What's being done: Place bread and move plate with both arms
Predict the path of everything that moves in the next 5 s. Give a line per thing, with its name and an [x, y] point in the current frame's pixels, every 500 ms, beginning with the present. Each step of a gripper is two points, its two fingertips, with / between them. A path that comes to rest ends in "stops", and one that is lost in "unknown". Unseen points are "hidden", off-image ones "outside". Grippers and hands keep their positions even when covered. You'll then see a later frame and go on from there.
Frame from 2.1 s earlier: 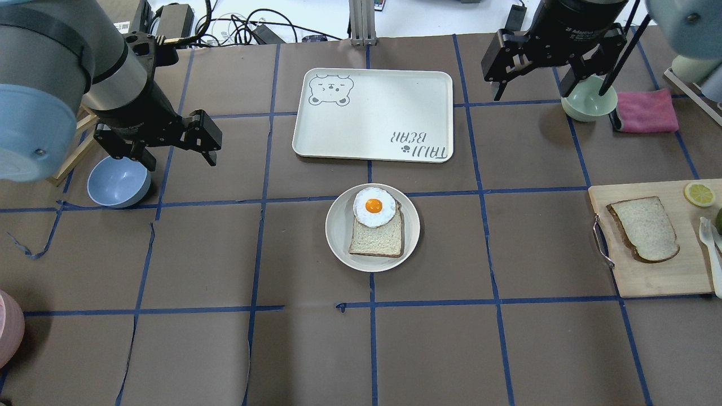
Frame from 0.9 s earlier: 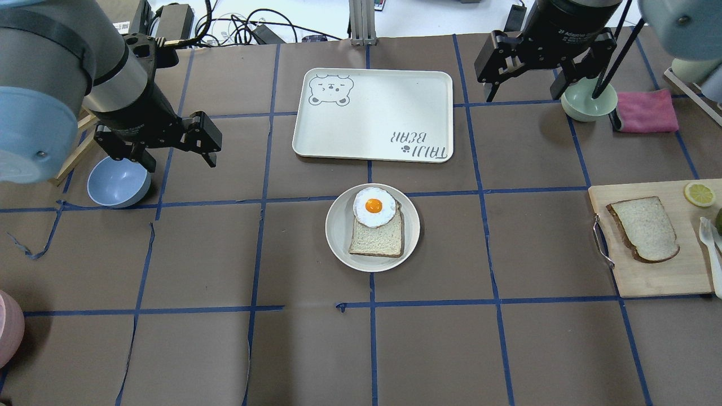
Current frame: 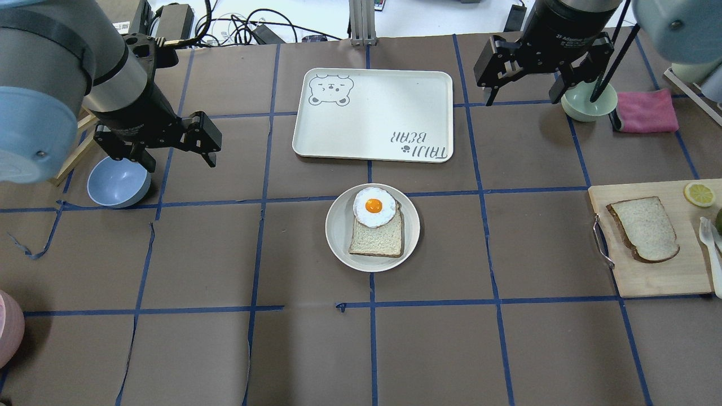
robot's right gripper: [490, 103]/[550, 102] [495, 104]/[557, 101] [519, 110]/[580, 107] [578, 138]/[636, 134] [598, 192]/[631, 188] [622, 209]/[643, 205] [619, 221]/[639, 219] [616, 227]/[637, 224] [620, 231]/[632, 229] [625, 230]/[626, 230] [629, 222]/[630, 222]

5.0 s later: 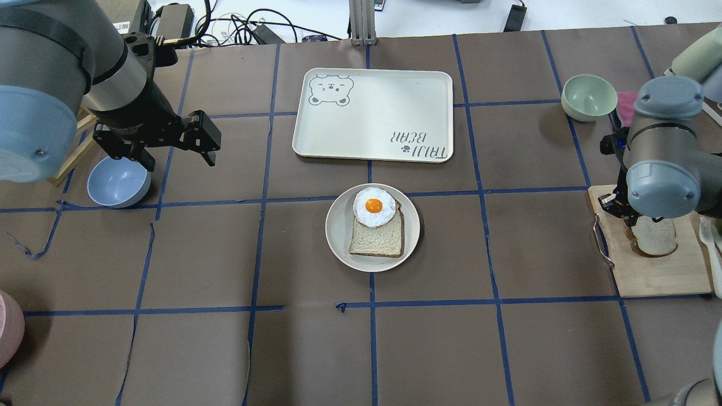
bread slice with dark crust: [649, 223] [634, 211] [586, 204] [511, 202] [436, 199] [404, 204] [389, 213] [378, 218] [373, 219] stops
robot's right gripper: [629, 222]/[630, 222] [631, 204]/[632, 204] [624, 173]/[624, 173] [568, 143]/[568, 143] [449, 167]/[449, 167] [381, 200]/[382, 200] [377, 206]/[378, 206] [379, 208]/[380, 208] [380, 212]/[380, 212] [365, 205]/[377, 205] [347, 185]/[390, 185]

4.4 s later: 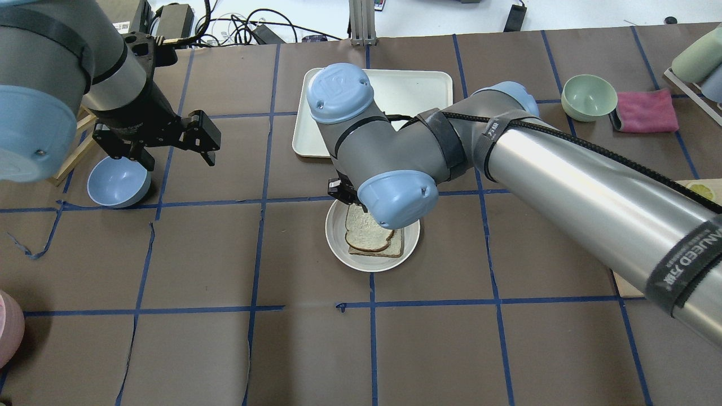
robot's left gripper: [155, 167]/[210, 161] [155, 167]/[211, 162] [155, 169]/[210, 164] [162, 173]/[216, 167] [187, 170]/[236, 163] [232, 177]/[275, 172] [281, 194]/[308, 193] [298, 204]/[323, 203] [310, 216]/[333, 216] [315, 221]/[334, 220] [324, 222]/[325, 222]
robot's right gripper: [372, 208]/[376, 208] [343, 191]/[383, 191] [420, 131]/[471, 127] [475, 91]/[534, 84] [482, 91]/[541, 83] [480, 85]/[540, 76] stops

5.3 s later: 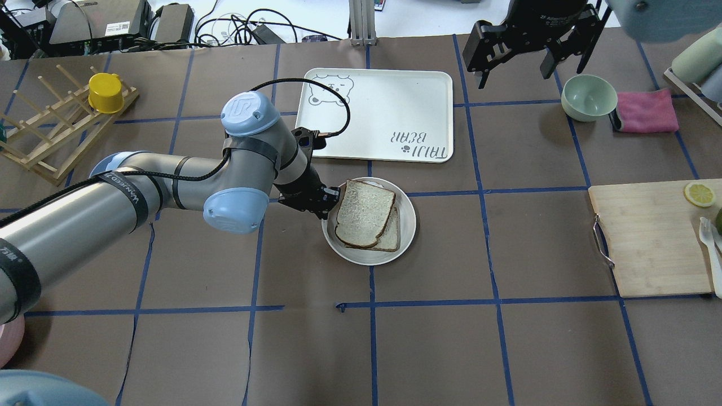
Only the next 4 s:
bread slice with dark crust: [364, 214] [361, 192] [357, 153] [360, 108] [363, 94] [364, 102] stops
white round plate: [369, 221] [365, 199] [362, 160] [366, 110] [370, 93] [371, 100] stops
square bread slice: [373, 224] [369, 202] [368, 163] [372, 115] [375, 97] [376, 102] stops
robot's left gripper: [323, 216]/[324, 215] [317, 185]/[318, 185] [308, 147]/[309, 147] [315, 102]/[316, 102] [327, 96]/[328, 95] [329, 102]/[330, 101] [306, 93]/[325, 86] [233, 83]/[274, 72] [160, 94]/[212, 88]

